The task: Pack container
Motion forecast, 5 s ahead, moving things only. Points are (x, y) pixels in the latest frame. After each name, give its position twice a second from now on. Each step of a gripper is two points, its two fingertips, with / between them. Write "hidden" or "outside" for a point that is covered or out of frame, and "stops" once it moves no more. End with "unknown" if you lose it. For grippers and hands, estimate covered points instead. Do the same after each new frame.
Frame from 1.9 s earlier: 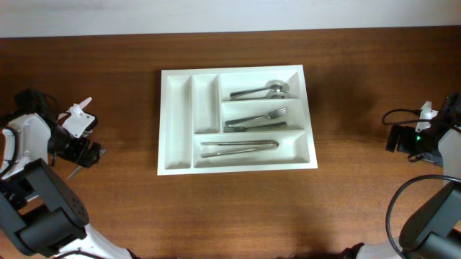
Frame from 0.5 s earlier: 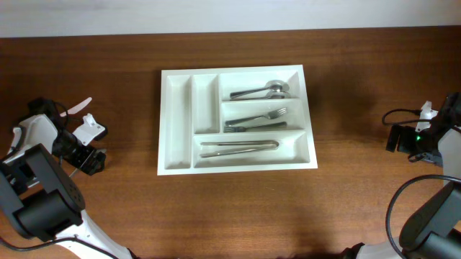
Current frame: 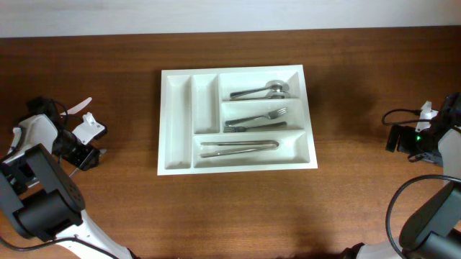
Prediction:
small metal teaspoon: (88, 163) (88, 163) (88, 162) (92, 156) (101, 144) (124, 132) (150, 121) (174, 115) (183, 122) stops
robot's left gripper: (80, 156)/(95, 165) (83, 158)/(92, 163) (86, 159)/(89, 161) (88, 160)/(88, 160) (99, 149)/(99, 149) (129, 97)/(129, 97) (170, 105)/(170, 105) (172, 106)/(173, 106) (168, 104)/(178, 102) (112, 97)/(135, 92) (60, 118)/(85, 126)

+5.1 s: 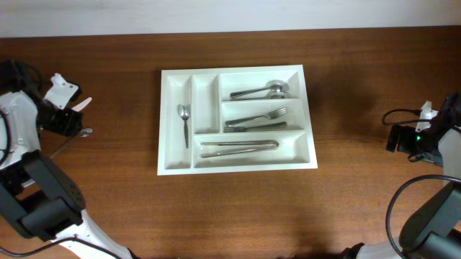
small metal teaspoon: (73, 142) (73, 142) (73, 142) (74, 142) (75, 143) (74, 138) (107, 125) (153, 119) (178, 118) stops
robot's left gripper: (55, 120)/(79, 129) (56, 127)/(76, 138) (66, 136)/(84, 147) (69, 140)/(85, 149) (75, 143)/(78, 145) (76, 142)/(76, 142) (104, 107)/(104, 107) (165, 105)/(165, 105) (172, 108)/(184, 105) (144, 88)/(169, 83) (52, 86)/(88, 87)

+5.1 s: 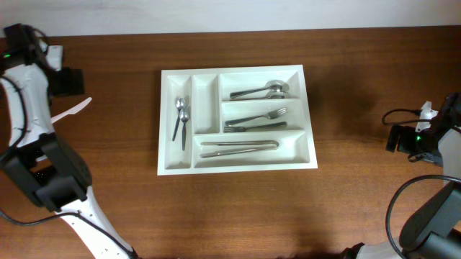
robot's left gripper: (42, 93)/(79, 88) (71, 120)/(83, 88) (64, 127)/(61, 94) (63, 145)/(60, 116) (57, 144)/(52, 115) (47, 115)/(47, 104) (49, 108)/(49, 108) (51, 109)/(51, 109) (56, 112)/(56, 112) stops

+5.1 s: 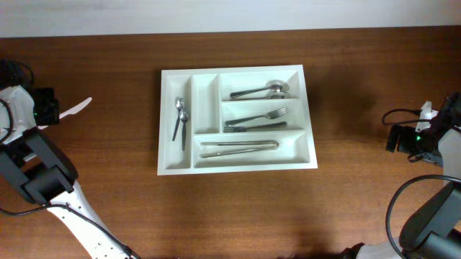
pale pink plastic knife: (66, 113) (65, 113) (64, 112) (64, 112) (64, 112) (64, 112) (64, 112) (64, 112) (65, 116) (67, 123) (66, 132)
robot's left gripper: (56, 113)/(56, 113) (58, 116)/(58, 116) (58, 109)/(58, 109) (58, 105)/(58, 105) (58, 108)/(58, 108) (59, 109)/(59, 109) (57, 110)/(57, 110) (57, 110)/(57, 110) (58, 111)/(58, 111) (61, 115)/(61, 115) (69, 129)/(69, 129)

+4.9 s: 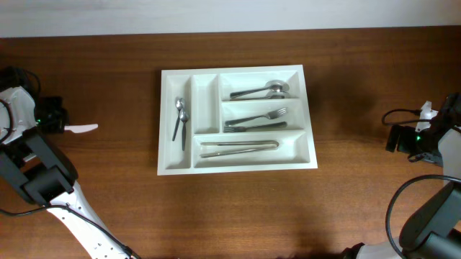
pale pink plastic knife: (68, 128) (55, 148) (48, 142) (51, 147) stops
robot's left gripper: (67, 126)/(67, 126) (61, 147)/(61, 147) (58, 142)/(58, 142) (45, 138)/(67, 115) (19, 155)/(49, 131) (23, 141)/(54, 120) (26, 151)/(56, 129) (30, 152)/(58, 133) (33, 153)/(62, 135) (32, 152)/(61, 134) (38, 156)/(66, 139)

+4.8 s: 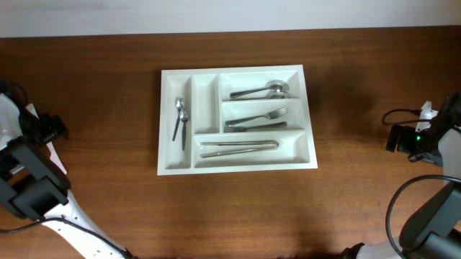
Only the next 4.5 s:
pale pink plastic knife: (53, 150) (53, 150) (53, 150) (53, 150) (53, 150) (53, 150) (54, 149) (79, 120) (129, 82) (189, 87)
robot's left gripper: (38, 156)/(66, 139) (38, 154)/(66, 137) (41, 155)/(68, 138) (40, 151)/(66, 134) (41, 151)/(58, 140) (48, 149)/(53, 146) (50, 149)/(52, 147) (56, 118)/(58, 117) (133, 77)/(136, 76) (195, 82)/(198, 82)

